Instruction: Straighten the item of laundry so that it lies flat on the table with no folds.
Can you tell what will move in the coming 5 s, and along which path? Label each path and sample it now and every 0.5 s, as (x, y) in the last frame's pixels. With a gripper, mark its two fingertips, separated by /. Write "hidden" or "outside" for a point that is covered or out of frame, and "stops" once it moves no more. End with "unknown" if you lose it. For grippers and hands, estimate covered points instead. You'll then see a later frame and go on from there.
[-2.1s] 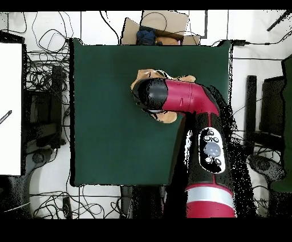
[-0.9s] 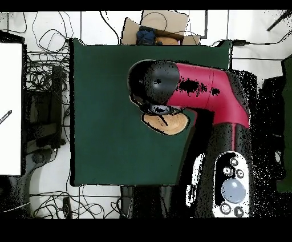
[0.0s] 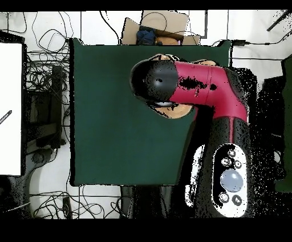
tan underwear: (171, 84) (165, 108) (160, 108) (159, 110) (161, 112) (163, 112) (165, 118) (168, 133) (167, 144) (163, 151) (161, 158)
gripper: (169, 85)/(169, 85) (164, 103)/(164, 103) (159, 105)/(159, 105) (158, 107)/(158, 106) (161, 109)/(161, 109) (161, 109)/(161, 109) (165, 120)/(165, 120) (167, 138)/(168, 138) (164, 150)/(164, 150) (160, 156)/(160, 156) (159, 165)/(159, 165)

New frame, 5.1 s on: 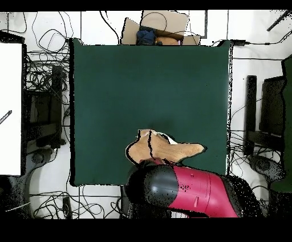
tan underwear: (161, 159) (162, 162) (158, 163) (150, 161) (140, 159) (144, 153) (144, 153) (144, 153) (144, 155) stops
gripper: (159, 164)/(159, 164) (160, 167)/(160, 167) (158, 168)/(158, 168) (152, 166)/(152, 166) (140, 164)/(140, 164) (131, 164)/(141, 161) (137, 161)/(146, 158) (139, 155)/(148, 152) (144, 154)/(152, 151) (151, 159)/(159, 157) (155, 156)/(163, 153)

